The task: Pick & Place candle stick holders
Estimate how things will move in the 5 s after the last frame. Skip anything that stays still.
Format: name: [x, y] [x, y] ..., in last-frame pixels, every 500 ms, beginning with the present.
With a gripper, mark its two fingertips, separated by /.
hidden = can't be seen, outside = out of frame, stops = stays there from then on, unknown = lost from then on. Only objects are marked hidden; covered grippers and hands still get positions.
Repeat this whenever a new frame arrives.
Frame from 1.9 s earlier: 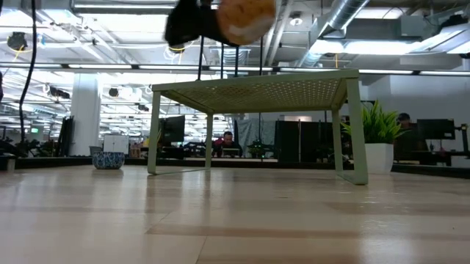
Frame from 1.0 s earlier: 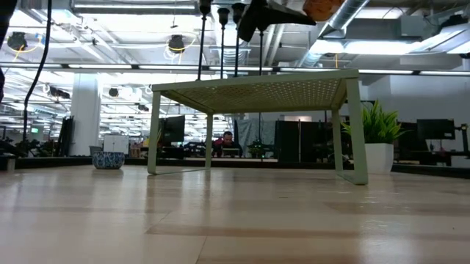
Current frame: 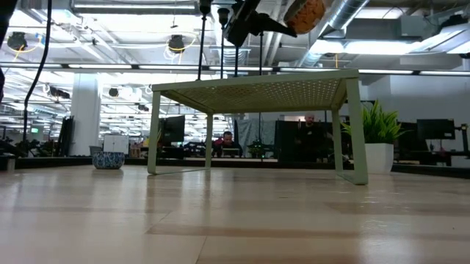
orange patterned candle holder: [305, 14] [305, 19] [314, 11] [312, 13] [309, 16] [307, 18] [308, 16] [308, 15] [308, 15] [309, 15] [314, 14]
left gripper: [297, 36]/[294, 0] [293, 42]/[293, 0] [303, 34]/[303, 0] [299, 35]/[302, 0] stops

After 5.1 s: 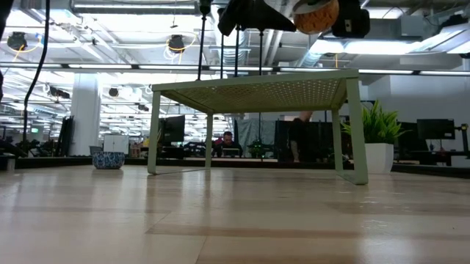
orange patterned candle holder: [316, 13] [329, 10] [348, 12] [349, 57] hidden hidden hidden hidden hidden hidden hidden
left gripper: [297, 30]/[299, 0] [299, 9]/[298, 0] outside outside outside outside outside outside outside outside outside
right gripper: [311, 26]/[311, 0] [326, 21]/[326, 0] [345, 23]/[345, 9] [349, 67]/[348, 45] [343, 79]/[340, 57] [340, 90]/[332, 68] [339, 91]/[331, 68] [339, 91]/[331, 67] [342, 84]/[334, 58] [355, 58]/[348, 33] [375, 21]/[369, 0]

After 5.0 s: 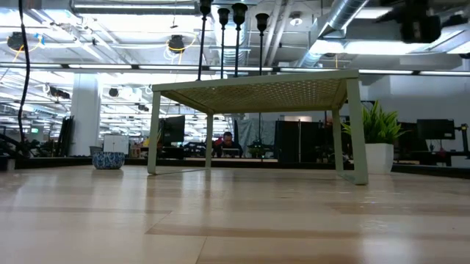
right gripper: [375, 21]/[369, 0] [375, 56]/[378, 54] [356, 71]/[358, 70] [333, 81]/[329, 76] [321, 80]/[317, 75] [321, 64]/[317, 61] [348, 37]/[344, 34] [352, 37]/[348, 34] [356, 37]/[353, 34] [360, 38]/[356, 35] [361, 39]/[357, 36]

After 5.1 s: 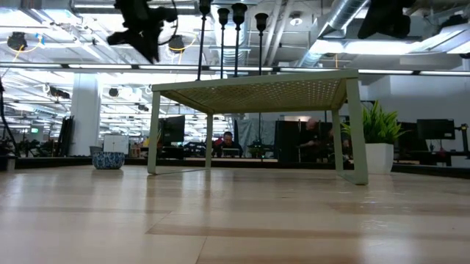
left gripper: [154, 65]/[159, 62] [139, 70]/[146, 67] [133, 77]/[139, 75] [115, 88]/[119, 85] [104, 113]/[107, 111] [104, 133]/[107, 133] [104, 143]/[109, 143] [106, 152]/[110, 151] [111, 151]/[115, 151] [118, 139]/[124, 139] [116, 149]/[120, 149]
right gripper: [361, 40]/[358, 37] [361, 40]/[358, 37] [361, 40]/[358, 37] [361, 39]/[357, 36] [356, 44]/[353, 41] [353, 49]/[349, 46] [356, 50]/[353, 48] [359, 52]/[356, 49] stops

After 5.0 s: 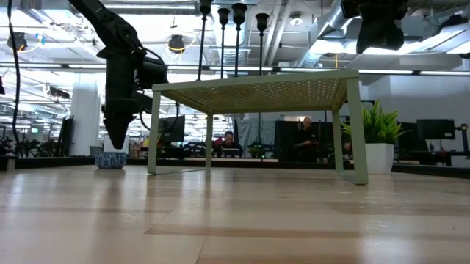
blue and white patterned candle holder: [111, 161] [109, 155] [112, 158] [114, 161] [114, 161] [114, 161] [113, 157] [113, 149] [102, 121] [70, 107] [138, 130]
left gripper: [116, 149]/[120, 149] [107, 159]/[110, 158] [113, 150]/[118, 149] [113, 150]/[118, 150] [112, 157]/[114, 156] [113, 163]/[115, 158] [115, 160]/[117, 155] [117, 150]/[118, 146] [107, 116]/[106, 113] [74, 92]/[72, 95] [152, 111]/[129, 121]

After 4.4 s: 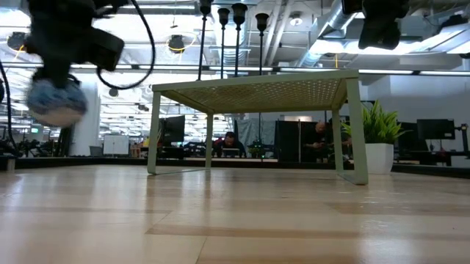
blue and white patterned candle holder: [57, 103] [124, 125] [192, 148] [238, 161] [252, 158] [262, 175] stops
left gripper: [59, 88]/[60, 89] [136, 107]/[117, 115] [214, 127]/[174, 141] [264, 138]/[214, 156] [275, 135]/[227, 154] [287, 145]/[231, 162] outside outside outside outside outside
right gripper: [362, 50]/[358, 48] outside outside outside outside outside [301, 7]/[290, 16] [288, 58]/[273, 69] [265, 125]/[247, 140] [249, 135]/[236, 145] [268, 164]/[250, 161]

